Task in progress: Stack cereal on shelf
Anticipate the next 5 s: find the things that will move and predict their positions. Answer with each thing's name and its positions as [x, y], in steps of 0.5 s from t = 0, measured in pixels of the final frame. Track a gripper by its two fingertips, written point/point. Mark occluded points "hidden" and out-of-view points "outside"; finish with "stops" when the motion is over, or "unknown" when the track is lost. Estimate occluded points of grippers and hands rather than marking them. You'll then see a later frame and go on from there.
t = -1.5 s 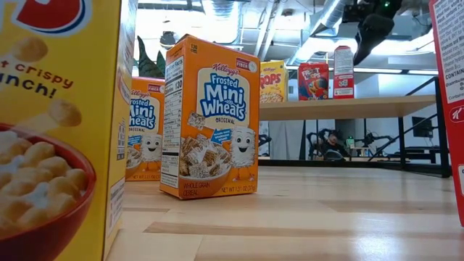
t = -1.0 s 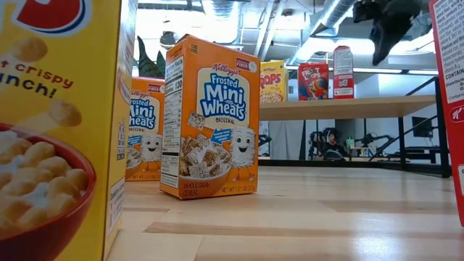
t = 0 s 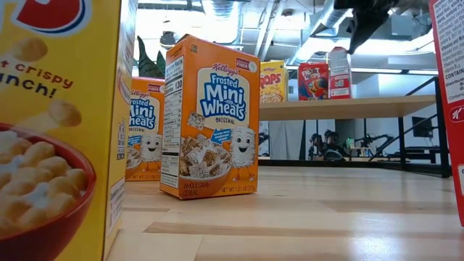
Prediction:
robot's right gripper: [348, 53]/[347, 55] [331, 59]/[331, 60] [318, 54]/[318, 55] [323, 48]/[323, 49] [331, 69]/[331, 69] [326, 76]/[326, 76] [317, 86]/[317, 85] [313, 68]/[313, 68] [334, 80]/[334, 80] [327, 85]/[326, 84] [320, 76]/[320, 75]

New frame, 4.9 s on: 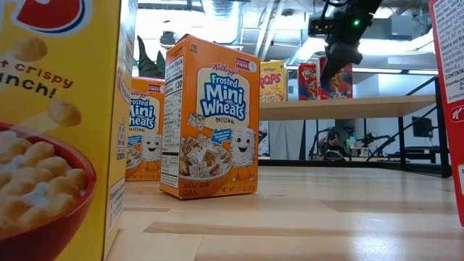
red Froot Loops cereal box: [336, 78] [335, 78] [334, 78] [330, 78] [317, 78] [315, 78] stops
robot's left gripper: [96, 56]/[108, 33] [96, 56]/[108, 33] [96, 56]/[108, 33] [96, 56]/[108, 34] [95, 57]/[108, 34] [95, 57]/[108, 34] [95, 56]/[108, 34] [95, 57]/[107, 34] [95, 58]/[107, 35] [95, 58]/[107, 36] [100, 50]/[109, 22]
robot's right gripper: [321, 82]/[321, 81] [354, 48]/[354, 48] [367, 71]/[367, 71] [345, 77]/[345, 77] [334, 80]/[335, 80] [335, 82]/[335, 82] [337, 77]/[337, 77] [331, 82]/[332, 81] [341, 63]/[341, 63] outside/[387, 1] outside/[315, 4]

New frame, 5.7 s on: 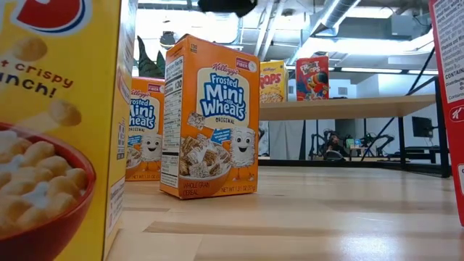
orange Mini-Wheats cereal box: [210, 119] [210, 119] [210, 119] [213, 115] [239, 93] [306, 51] [348, 36] [352, 63] [353, 74] [354, 77] [354, 79]
robot's right gripper: outside/[197, 5] [224, 35]/[200, 66] [234, 78]/[211, 97] [233, 81]/[214, 93] [253, 47]/[239, 62] [313, 6]/[310, 15] [365, 19]/[366, 24] [363, 53]/[364, 55] [354, 72]/[355, 74] [358, 75]/[359, 77] [359, 75]/[360, 78]

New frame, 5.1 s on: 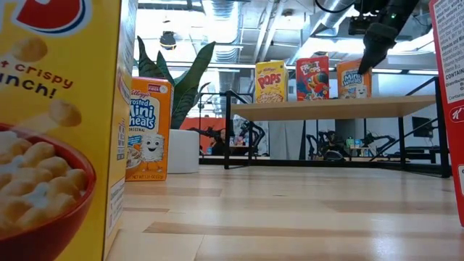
robot's right gripper: [358, 75]/[359, 78] [365, 51]/[367, 54] [354, 51]/[355, 51] [344, 70]/[344, 70] [343, 70]/[344, 70] [349, 29]/[350, 29] [378, 24]/[378, 25] [373, 42]/[373, 42] [366, 50]/[367, 50] [366, 60]/[366, 60] [368, 62]/[368, 62]

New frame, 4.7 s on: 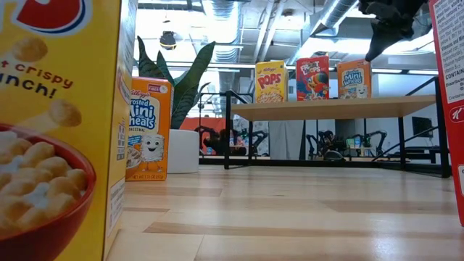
robot's left gripper: [98, 60]/[110, 37] [98, 60]/[110, 37] [97, 60]/[109, 37] [97, 61]/[109, 39] [95, 64]/[107, 40] [92, 67]/[103, 43] [90, 68]/[101, 45] [86, 72]/[97, 48] stops
robot's right gripper: [366, 61]/[367, 61] [369, 62]/[370, 62] [368, 61]/[368, 61] [370, 62]/[371, 62] [346, 9]/[346, 12] outside [176, 12]/[175, 35] [137, 58]/[139, 75] [136, 71]/[140, 86] [141, 65]/[145, 80] [143, 66]/[147, 81]

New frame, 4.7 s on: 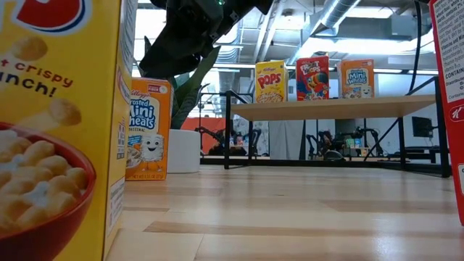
orange Mini-Wheats cereal box: [139, 128] [139, 128] [139, 128] [140, 128] [145, 121] [174, 90] [296, 2] [318, 25] [340, 47] [362, 70] [361, 74]
robot's right gripper: [141, 65]/[145, 80] [147, 80]/[151, 93] [148, 80]/[151, 92] [153, 97]/[155, 108] [150, 96]/[152, 104] [181, 59]/[179, 68] outside [369, 15]/[368, 20] [373, 41]/[372, 44] [366, 57]/[366, 60] [366, 65]/[366, 68]

